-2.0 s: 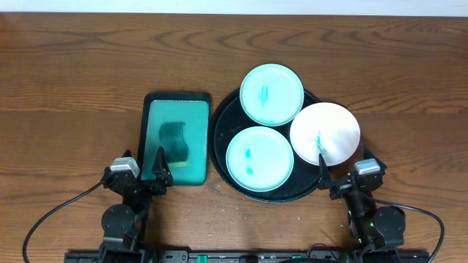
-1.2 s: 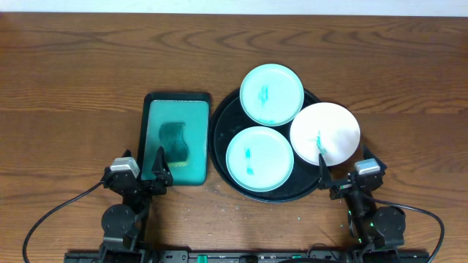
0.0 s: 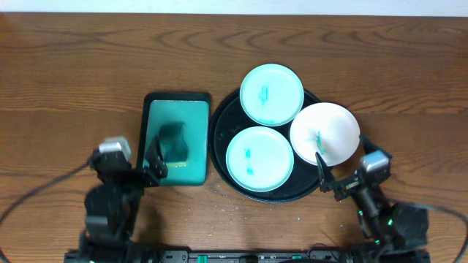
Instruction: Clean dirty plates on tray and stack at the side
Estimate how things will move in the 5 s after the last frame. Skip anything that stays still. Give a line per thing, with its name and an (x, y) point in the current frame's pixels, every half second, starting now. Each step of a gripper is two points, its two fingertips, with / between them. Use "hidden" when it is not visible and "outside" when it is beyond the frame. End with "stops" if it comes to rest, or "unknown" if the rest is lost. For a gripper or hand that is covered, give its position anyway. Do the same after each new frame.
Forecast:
green and yellow sponge: (174, 144) (174, 144) (174, 144) (174, 144) (174, 144) (175, 147) (173, 143) (174, 137) (222, 143) (258, 151) (238, 145)
robot's left gripper: (125, 141)/(157, 137) (137, 135)/(169, 128) (139, 146)/(171, 139) (139, 146)/(171, 139) (150, 145)/(175, 137) (170, 147)/(178, 144) (171, 142)/(173, 141) (173, 131)/(175, 131) (215, 136)/(217, 135) (263, 151)/(264, 151) (233, 146)/(235, 146)
robot's right gripper: (318, 152)/(359, 136) (310, 120)/(347, 110) (284, 156)/(302, 155) (289, 162)/(295, 163) (288, 157)/(288, 157) stops

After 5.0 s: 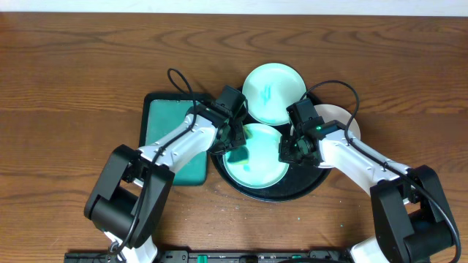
mint green plate: (257, 156) (257, 156) (257, 156) (256, 155) (255, 153) (254, 153) (254, 153) (253, 151) (253, 151) (253, 151) (217, 129)
green and yellow sponge: (238, 145) (257, 146) (249, 158) (249, 161) (262, 151) (262, 159) (237, 153) (238, 142) (235, 152) (174, 142) (174, 146)
robot's left gripper: (233, 146)/(235, 146) (263, 146)/(264, 146) (262, 164)/(263, 163) (227, 152)/(228, 152) (259, 145)/(261, 144) (269, 163)/(270, 162) (232, 156)/(234, 155) (240, 140)/(241, 140) (236, 152)/(238, 151) (172, 137)/(174, 136) (152, 143)/(180, 135)
robot's right gripper: (288, 156)/(288, 156) (288, 156)/(288, 156) (288, 156)/(288, 156) (287, 156)/(287, 156) (286, 156)/(286, 156) (286, 156)/(286, 156) (286, 156)/(286, 156) (286, 156)/(286, 156) (286, 156)/(286, 156) (285, 152)/(285, 152) (280, 105)/(280, 105)

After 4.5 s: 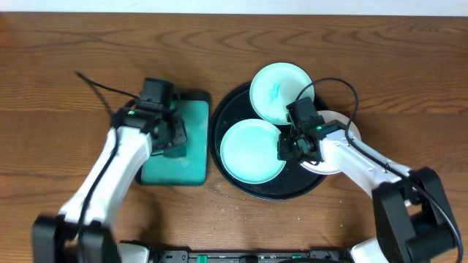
mint green plate: (253, 151) (217, 129) (181, 106) (169, 102) (172, 96) (174, 96) (192, 104) (266, 91) (377, 107) (393, 132) (393, 132)
green and yellow sponge: (174, 142) (174, 146) (175, 151) stops
robot's left gripper: (172, 137)/(174, 136) (152, 143)/(180, 135) (130, 154)/(162, 145) stops
robot's right gripper: (285, 152)/(285, 152) (280, 105)/(280, 105) (215, 90)/(215, 90) (198, 91)/(198, 91) (200, 87)/(200, 87) (200, 86)/(200, 86) (223, 92)/(223, 92) (307, 89)/(307, 89) (436, 145)/(436, 145) (401, 148)/(411, 161) (354, 126)/(369, 135)

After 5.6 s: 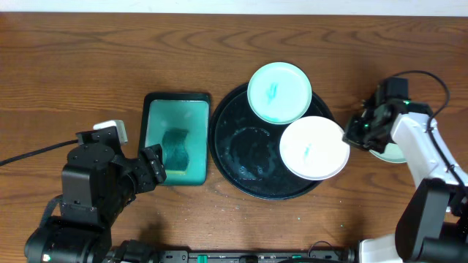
white plate: (314, 148) (314, 148) (314, 148) (289, 143) (265, 155) (266, 150) stops
green and yellow sponge: (175, 151) (175, 151) (175, 151) (175, 151) (175, 151) (175, 151) (175, 152) (174, 151) (168, 144) (178, 142) (217, 145)
robot's left gripper: (128, 156)/(160, 147) (128, 156)/(160, 147) (128, 156)/(160, 147) (128, 156)/(160, 147) (131, 156)/(163, 148) (137, 155)/(168, 147) (158, 151)/(178, 145) (176, 156)/(178, 156) (164, 140)/(166, 140) (166, 141)/(168, 140) (217, 140)/(219, 140)
robot's right gripper: (347, 141)/(347, 141) (309, 142)/(317, 143) (343, 141)/(362, 148) (323, 146)/(323, 146) (297, 158)/(297, 158) (295, 145)/(304, 148) (300, 142)/(309, 142) (306, 146)/(315, 146) (310, 140)/(318, 141) (312, 140)/(320, 141) (297, 150)/(300, 150)

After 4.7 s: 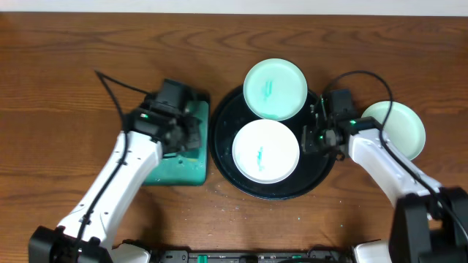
green and yellow sponge: (189, 142) (241, 147) (272, 153) (242, 147) (255, 140) (273, 156) (255, 146) (257, 141) (265, 151) (244, 160) (204, 157)
robot's left gripper: (188, 140)/(190, 140) (246, 145)/(247, 145) (273, 156)/(275, 156) (236, 152)/(238, 151) (257, 143)/(259, 142) (275, 163)/(277, 163) (236, 148)/(238, 148) (261, 139)/(263, 139) (282, 161)/(284, 161) (235, 153)/(237, 153) (165, 128)/(168, 127)
robot's right gripper: (304, 143)/(313, 143) (295, 150)/(295, 150) stops

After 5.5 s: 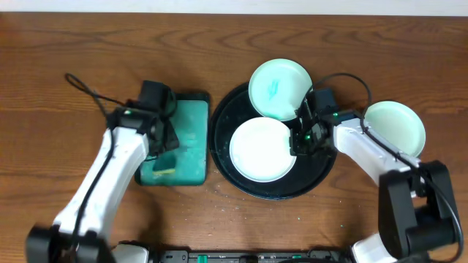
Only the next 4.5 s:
white plate: (263, 149) (214, 115) (170, 109) (163, 108) (166, 108) (169, 107) (253, 109) (337, 112) (388, 118) (392, 128)
robot's left gripper: (148, 149)/(168, 141) (127, 137)/(155, 124) (116, 154)/(147, 140) stops
robot's right gripper: (294, 149)/(294, 149) (237, 95)/(237, 95) (202, 91)/(202, 91) (191, 99)/(191, 99) (193, 97)/(193, 97) (194, 96)/(194, 96) (225, 95)/(225, 95) (365, 95)/(365, 95) (418, 136)/(424, 145) (347, 83)/(360, 87)

